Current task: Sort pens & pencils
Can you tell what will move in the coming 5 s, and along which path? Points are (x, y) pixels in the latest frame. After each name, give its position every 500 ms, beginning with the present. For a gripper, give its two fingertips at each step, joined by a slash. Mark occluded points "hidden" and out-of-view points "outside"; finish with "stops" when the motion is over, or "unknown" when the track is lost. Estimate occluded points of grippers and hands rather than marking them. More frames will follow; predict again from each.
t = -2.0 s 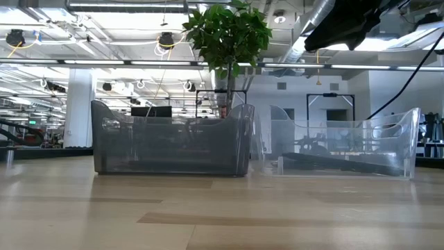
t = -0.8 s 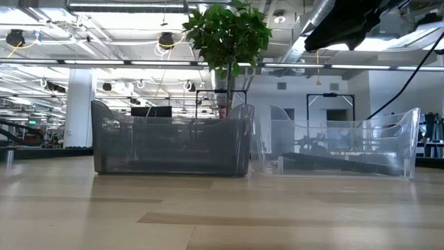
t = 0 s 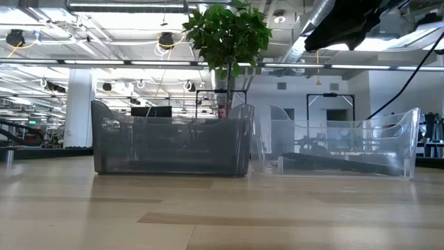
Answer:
black pen: hidden hidden hidden hidden hidden (19, 128) (37, 89) (81, 43) (152, 19) (197, 63) (197, 143)
robot's left gripper: outside outside outside outside outside outside outside (31, 91)/(31, 91) (139, 41)/(139, 41) (162, 42)/(162, 42) (161, 42)/(161, 42)
robot's right gripper: (305, 44)/(305, 49) (305, 44)/(305, 49) (305, 44)/(305, 49) (305, 44)/(305, 49) (305, 44)/(305, 49) (305, 43)/(305, 48) (305, 43)/(305, 48) (293, 9)/(293, 24) outside/(287, 14) outside (206, 29)/(218, 56)

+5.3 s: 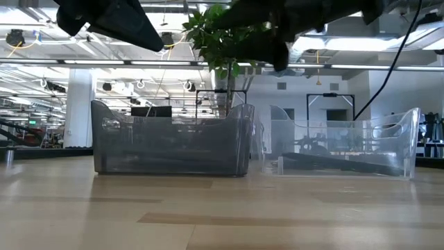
robot's left gripper: (160, 45)/(160, 45) (126, 21)/(126, 21) outside (113, 25)/(113, 25) (131, 51)/(131, 51) (121, 51)/(121, 51) (113, 58)/(113, 58) (113, 64)/(113, 64) (109, 82)/(109, 82) (110, 81)/(110, 81) (113, 74)/(113, 74)
robot's right gripper: (210, 24)/(221, 52) outside/(298, 21) outside/(307, 4) (302, 25)/(301, 36) (304, 52)/(303, 62) (319, 57)/(318, 66) (336, 51)/(335, 62) (340, 62)/(340, 71) (337, 71)/(339, 80) stops

